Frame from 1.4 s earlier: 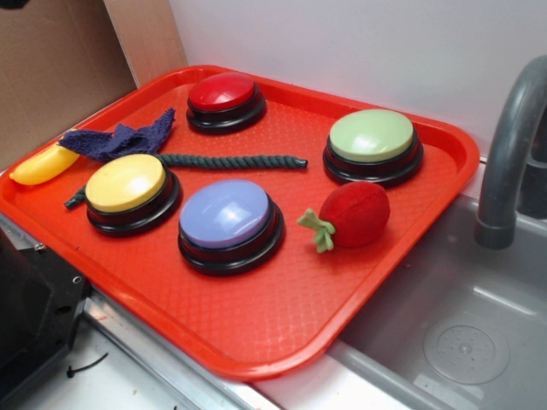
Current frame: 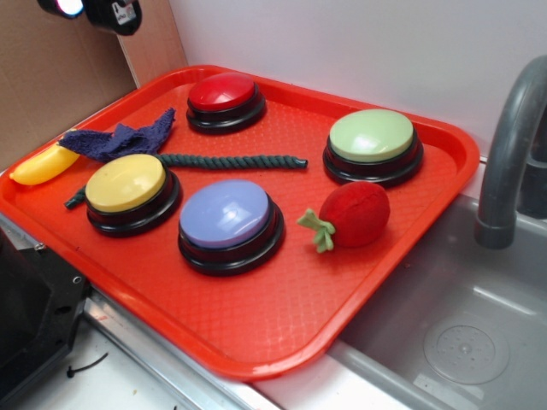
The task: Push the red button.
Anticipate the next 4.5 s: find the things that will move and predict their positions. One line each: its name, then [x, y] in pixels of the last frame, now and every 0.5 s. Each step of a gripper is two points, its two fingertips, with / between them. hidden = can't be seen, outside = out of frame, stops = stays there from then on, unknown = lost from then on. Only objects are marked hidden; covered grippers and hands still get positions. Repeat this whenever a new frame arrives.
robot's right gripper: [87, 17]/[132, 30] [92, 33]/[134, 43] [152, 35]/[192, 48] [191, 61]/[230, 77] [200, 80]/[235, 93] [204, 79]/[240, 92] [198, 76]/[233, 89] [184, 59]/[219, 74] [174, 47]/[209, 62] [169, 42]/[206, 56]

